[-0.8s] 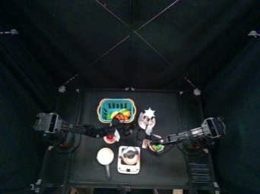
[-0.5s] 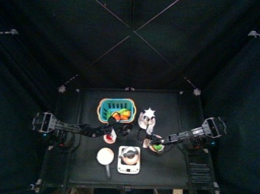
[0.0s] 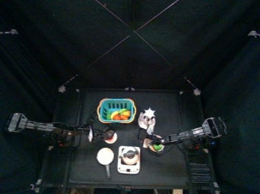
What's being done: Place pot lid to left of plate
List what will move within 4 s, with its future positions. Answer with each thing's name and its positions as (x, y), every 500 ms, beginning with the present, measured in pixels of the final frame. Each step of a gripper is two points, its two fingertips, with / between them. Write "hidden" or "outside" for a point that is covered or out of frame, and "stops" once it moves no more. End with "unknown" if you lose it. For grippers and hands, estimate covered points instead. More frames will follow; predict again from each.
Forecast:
dark round pot lid: (108, 134) (104, 135) (100, 136) (96, 137) stops
robot's left gripper: (107, 135)/(108, 137) (98, 140)/(99, 142) (95, 137)/(96, 139) (94, 136)/(97, 140) (94, 135)/(97, 140) (94, 130)/(97, 136) (94, 128)/(97, 133) (97, 125)/(100, 131) (106, 131)/(106, 139)

